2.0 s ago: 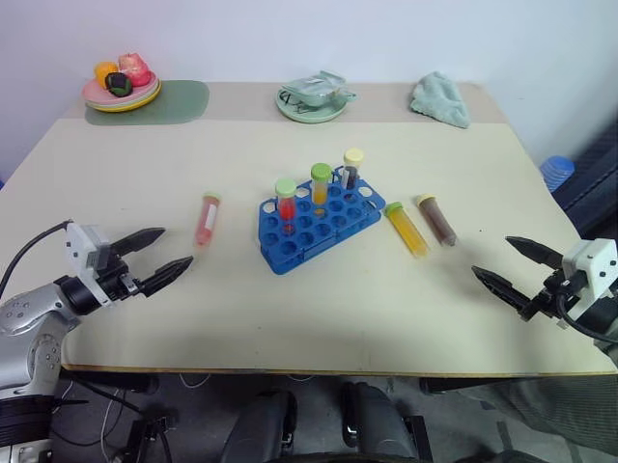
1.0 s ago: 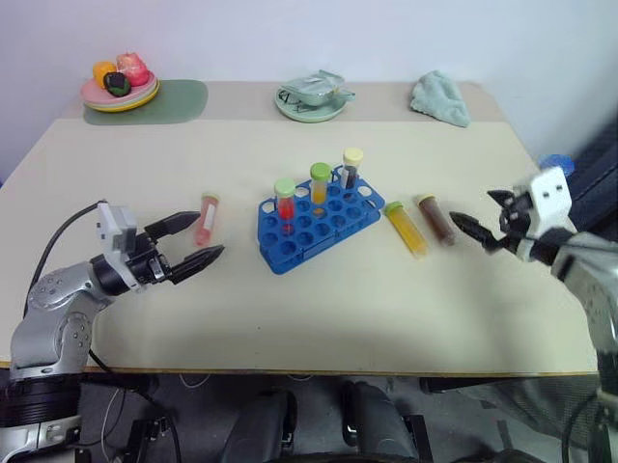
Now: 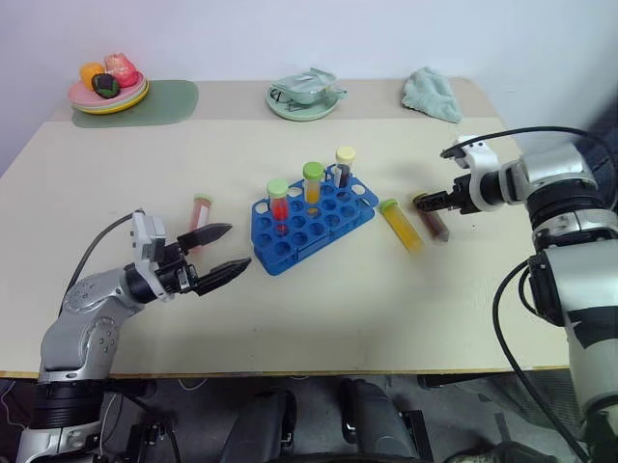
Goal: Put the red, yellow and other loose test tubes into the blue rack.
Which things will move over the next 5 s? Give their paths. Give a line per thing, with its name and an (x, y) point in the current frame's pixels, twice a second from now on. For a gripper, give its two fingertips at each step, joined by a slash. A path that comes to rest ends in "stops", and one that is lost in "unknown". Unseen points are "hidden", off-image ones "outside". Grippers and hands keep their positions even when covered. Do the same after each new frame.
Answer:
brown test tube with cream cap: (431, 217) (432, 215) (435, 213) (370, 186) (359, 177) (370, 174) (360, 186) (360, 188) (366, 189) stops
yellow test tube with green cap: (401, 226) (403, 226) (404, 226) (405, 224) hidden hidden (400, 221) (403, 221) (409, 224) stops
right gripper: (415, 205)/(424, 198) (418, 206)/(427, 200) (419, 207)/(428, 199) (360, 174)/(375, 164) (353, 165)/(370, 158) (365, 162)/(382, 159) (355, 169)/(386, 160) (375, 150)/(417, 131) (384, 189)/(417, 177) (389, 211)/(409, 201) (397, 218)/(412, 207)

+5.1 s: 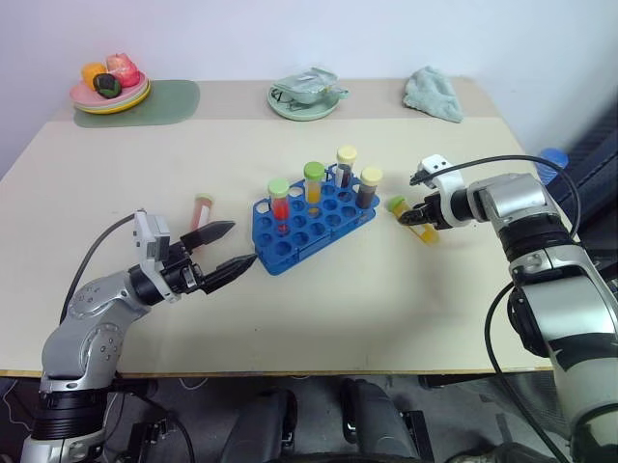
yellow test tube with green cap: (412, 220) (414, 268) (354, 175) (342, 174) (332, 186) (331, 192) (332, 200) (336, 206) (335, 207) (340, 207) (342, 207)
left gripper: (235, 223)/(257, 256) (237, 219)/(258, 253) (239, 216)/(260, 249) (237, 218)/(259, 250) (234, 221)/(257, 253) (230, 222)/(253, 253) (229, 220)/(253, 251) (215, 199)/(228, 221) (200, 175)/(196, 187) (214, 201)/(195, 210) (211, 202)/(198, 206)
right gripper: (399, 220)/(412, 208) (397, 268)/(408, 251) (339, 165)/(364, 158) (332, 164)/(355, 160) (321, 176)/(344, 172) (320, 184)/(343, 177) (320, 195)/(342, 168) (330, 196)/(358, 157) (353, 191)/(380, 140) (345, 195)/(367, 142) (342, 201)/(365, 147)

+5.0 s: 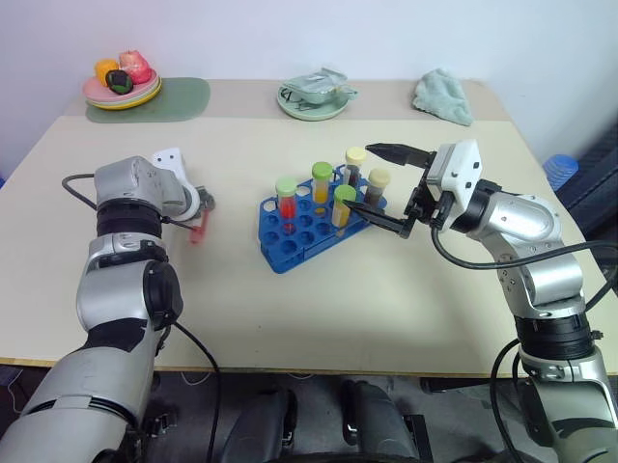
red test tube with pale green cap: (202, 218) (200, 227) (235, 197) (286, 197) (303, 201) (310, 206) (318, 211) stops
left gripper: (211, 202)/(198, 206) (209, 210)/(193, 212) (232, 176)/(250, 180) (284, 175)/(302, 184) (301, 180)/(320, 191) (309, 187)/(327, 199) (317, 194)/(334, 206) (310, 200)/(332, 225) (285, 215)/(309, 251) (253, 245)/(270, 286) (236, 256)/(251, 297)
right gripper: (342, 201)/(365, 147) (348, 207)/(368, 150) (343, 203)/(367, 150) (369, 237)/(398, 195) (380, 259)/(410, 220) (381, 265)/(413, 226) (383, 271)/(415, 232) (379, 267)/(408, 228) (366, 246)/(393, 205) (346, 216)/(373, 172) (336, 182)/(368, 142)

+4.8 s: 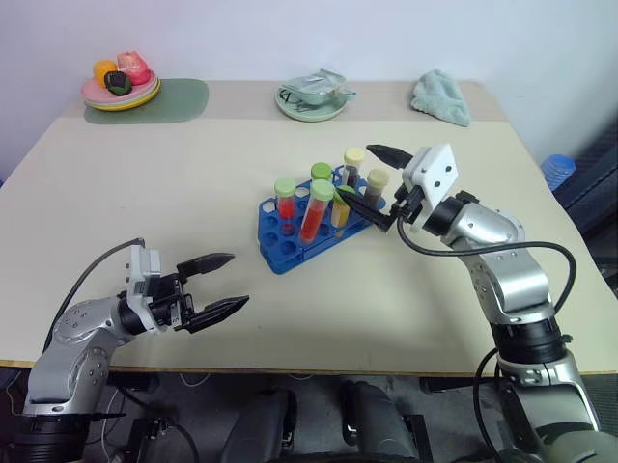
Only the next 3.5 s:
red test tube with pale green cap: (315, 211) (310, 211) (308, 211) (303, 210) (302, 209) (303, 213) (301, 220) (300, 227)
left gripper: (235, 256)/(249, 297) (238, 256)/(254, 298) (238, 251)/(255, 291) (237, 250)/(254, 289) (237, 247)/(256, 287) (235, 245)/(254, 286) (230, 246)/(250, 286) (225, 246)/(245, 286)
right gripper: (335, 188)/(366, 147) (337, 174)/(371, 134) (327, 185)/(356, 141) (312, 191)/(339, 147) (321, 161)/(355, 119) (327, 161)/(363, 120) (330, 171)/(364, 129) (333, 181)/(365, 139)

